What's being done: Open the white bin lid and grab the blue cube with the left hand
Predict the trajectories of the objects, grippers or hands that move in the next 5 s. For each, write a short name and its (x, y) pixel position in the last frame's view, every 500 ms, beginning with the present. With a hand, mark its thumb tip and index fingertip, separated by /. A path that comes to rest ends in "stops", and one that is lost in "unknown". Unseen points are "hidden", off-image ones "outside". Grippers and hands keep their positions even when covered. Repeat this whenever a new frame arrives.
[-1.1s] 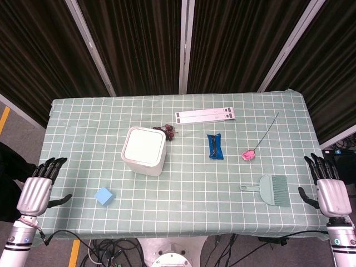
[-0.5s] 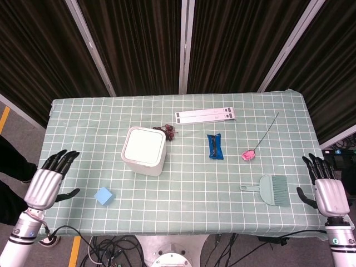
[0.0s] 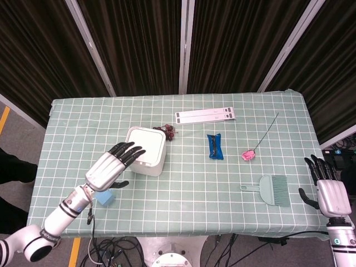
white bin lid: (144, 146) (144, 145) (145, 138) (146, 128) stops
blue cube: (104, 196) (104, 196) (104, 196) (104, 196) (104, 196) (104, 197) (101, 191) (106, 171) (137, 157) (145, 158) (139, 159)
left robot hand: (128, 182)/(145, 151) (134, 182)/(152, 151) (126, 179)/(140, 147) (97, 196)/(106, 161) (104, 209)/(115, 178) (107, 210)/(116, 186) (105, 199)/(108, 183) (112, 177)/(112, 163) (139, 162)/(144, 139) (124, 166)/(130, 128) (84, 184)/(81, 145)

